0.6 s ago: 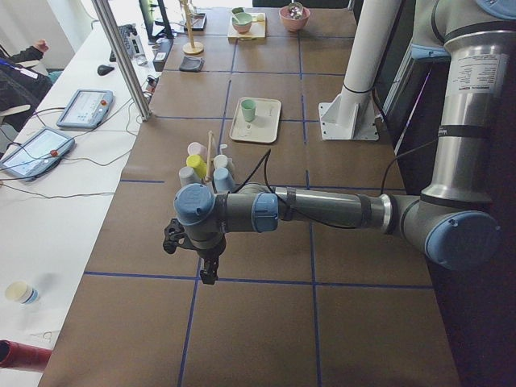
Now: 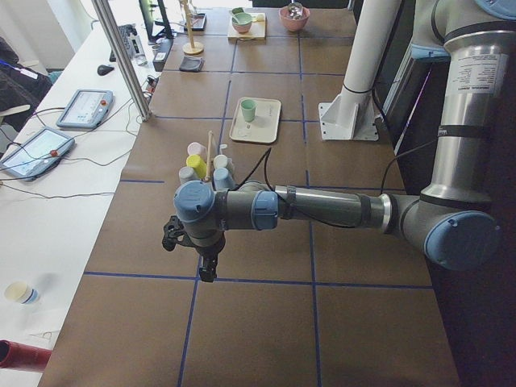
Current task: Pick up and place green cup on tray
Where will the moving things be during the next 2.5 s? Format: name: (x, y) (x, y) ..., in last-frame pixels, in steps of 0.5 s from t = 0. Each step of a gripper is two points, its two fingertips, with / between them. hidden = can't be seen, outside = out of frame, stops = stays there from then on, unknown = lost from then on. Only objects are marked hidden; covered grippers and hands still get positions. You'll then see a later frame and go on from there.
robot's left gripper: (214, 276)/(221, 246) (215, 277)/(221, 248) (221, 289)/(226, 259) (226, 297)/(230, 266) stops

